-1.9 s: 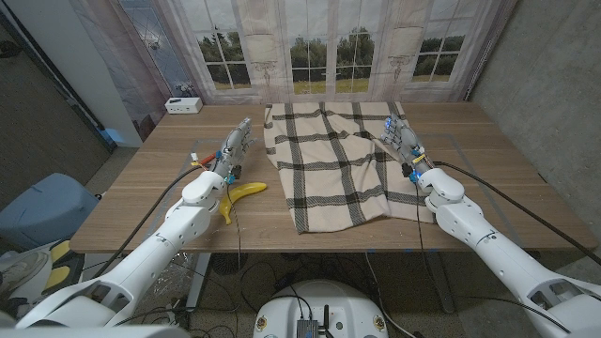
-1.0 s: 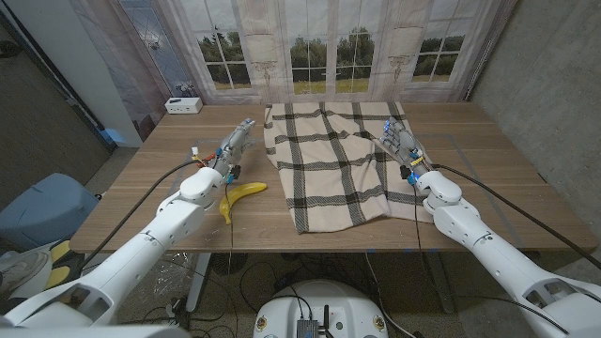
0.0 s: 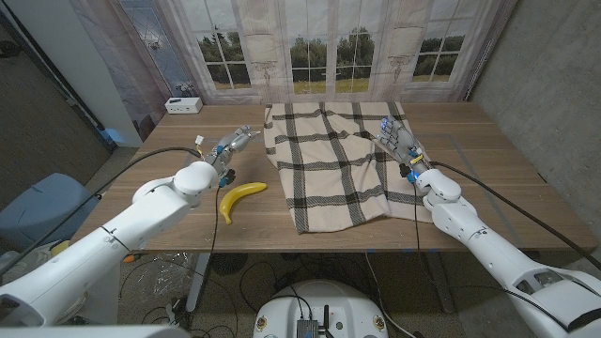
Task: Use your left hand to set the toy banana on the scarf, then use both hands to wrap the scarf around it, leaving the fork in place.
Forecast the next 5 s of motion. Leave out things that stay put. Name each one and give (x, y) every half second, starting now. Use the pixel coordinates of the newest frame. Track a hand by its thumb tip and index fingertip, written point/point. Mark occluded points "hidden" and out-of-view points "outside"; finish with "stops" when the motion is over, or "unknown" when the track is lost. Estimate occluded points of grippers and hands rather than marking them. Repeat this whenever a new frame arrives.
left robot hand: (259, 132)/(250, 128) (262, 142)/(249, 133) (259, 150)/(247, 140) (256, 160)/(243, 147) (253, 170)/(240, 157) (249, 179)/(236, 166) (246, 184)/(232, 172) (243, 187)/(227, 176) (239, 191)/(223, 180) stops

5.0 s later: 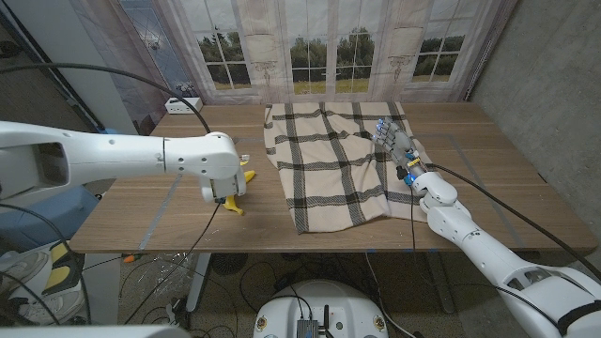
yellow toy banana: (233, 189) (236, 185) (237, 169) (238, 154) (244, 143) (255, 134) (270, 126) (286, 119) (300, 117) (312, 119) (324, 123)
left robot hand: (240, 191)/(225, 182) (243, 187)/(228, 178) (245, 169)/(232, 160) (245, 156)/(235, 144) (249, 145)/(241, 132) (260, 135)/(253, 123) (276, 126)/(268, 115) (291, 119)/(285, 109) (303, 119)/(300, 107) (314, 122)/(312, 109) (325, 126)/(325, 113)
right robot hand: (370, 137)/(379, 121) (369, 135)/(378, 118) (371, 131)/(379, 114) (377, 125)/(383, 109) (379, 124)/(385, 107) (380, 123)/(387, 106) (382, 123)/(387, 105) (382, 123)/(387, 105) (380, 122)/(385, 105) (379, 123)/(383, 106) (378, 125)/(382, 108)

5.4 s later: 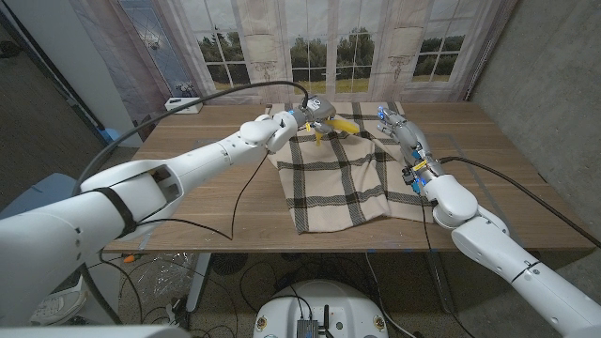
yellow toy banana: (333, 126) (341, 134) (343, 143) (341, 151) stops
left robot hand: (333, 130)/(334, 116) (339, 137)/(342, 124) (340, 143)/(346, 130) (339, 146)/(347, 134) (340, 149)/(346, 134) (339, 153)/(343, 137) (337, 162)/(341, 146) (334, 171)/(339, 156) (331, 183)/(333, 165) (331, 196)/(330, 177) (331, 207)/(330, 187)
right robot hand: (377, 127)/(380, 110) (380, 128)/(382, 111) (382, 129)/(384, 111) (385, 130)/(386, 112) (388, 130)/(389, 115) (387, 127)/(393, 122) (386, 138)/(394, 131) (386, 148)/(395, 141) (390, 161)/(401, 153) (396, 170)/(407, 162) (397, 175)/(408, 166)

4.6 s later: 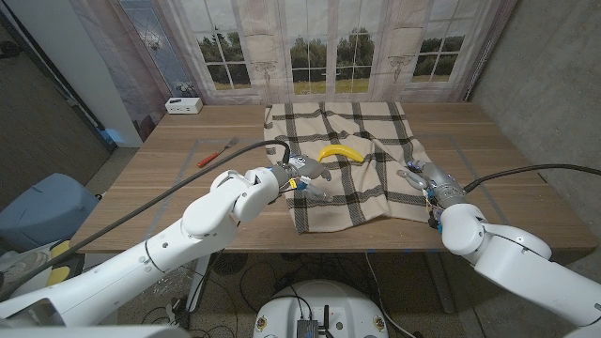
left robot hand: (332, 199)/(330, 179) (330, 210)/(329, 188) (326, 219)/(329, 196) (327, 224)/(332, 203) (326, 220)/(331, 204) (324, 215)/(330, 206) (318, 211)/(324, 201) (313, 204)/(318, 192) (309, 192)/(314, 179) (306, 180)/(309, 167) (302, 168)/(305, 155)
right robot hand: (397, 172)/(408, 163) (397, 174)/(407, 166) (395, 174)/(406, 165) (394, 174)/(406, 165) (394, 174)/(406, 165) (394, 174)/(406, 165) (397, 178)/(405, 167) (402, 184)/(408, 171) (406, 192)/(413, 177) (406, 194)/(414, 180) (405, 196)/(415, 184)

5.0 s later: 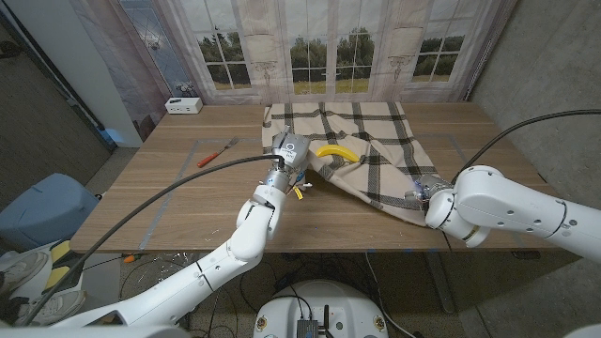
beige plaid scarf: (350, 155) (350, 155) (350, 155) (348, 153) (346, 150) (342, 146) (339, 141) (336, 137) (333, 133) (330, 130) (327, 127)
left robot hand: (302, 168)/(305, 155) (300, 166)/(303, 153) (298, 163)/(301, 151) (294, 163)/(297, 150) (287, 162)/(291, 150) (282, 157)/(285, 144) (276, 147)/(279, 134) (270, 137)/(272, 124) (266, 127)/(268, 114) (263, 115)/(266, 103) (261, 106)/(264, 94)
right robot hand: (405, 196)/(415, 184) (405, 199)/(411, 189) (406, 202)/(407, 193) (409, 205)/(411, 192) (413, 195)/(416, 179) (411, 181)/(415, 164) (408, 167)/(410, 150) (404, 153)/(405, 137) (400, 140)/(399, 125) (394, 127)/(393, 113) (388, 117)/(387, 103)

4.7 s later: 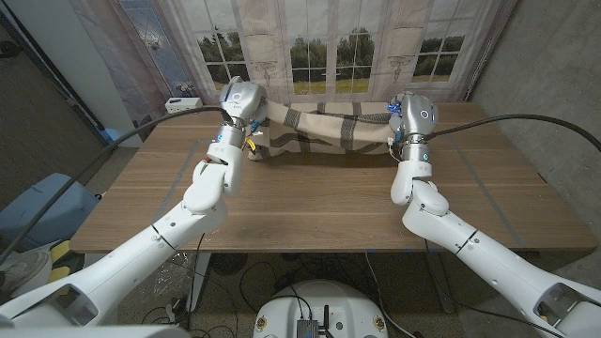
left robot hand: (262, 111)/(265, 99) (261, 103)/(264, 91) (260, 95)/(262, 84) (261, 94)/(263, 82) (262, 94)/(264, 82) (264, 95)/(266, 82) (267, 97)/(264, 83) (271, 98)/(254, 83) (269, 104)/(251, 91) (274, 121)/(261, 102) (278, 134)/(266, 111)
right robot hand: (392, 122)/(391, 108) (386, 114)/(385, 100) (380, 105)/(379, 92) (376, 101)/(373, 88) (371, 99)/(367, 84) (367, 103)/(363, 88) (363, 108)/(359, 96) (362, 109)/(362, 94) (379, 115)/(385, 96) (391, 124)/(403, 104) (376, 125)/(389, 103)

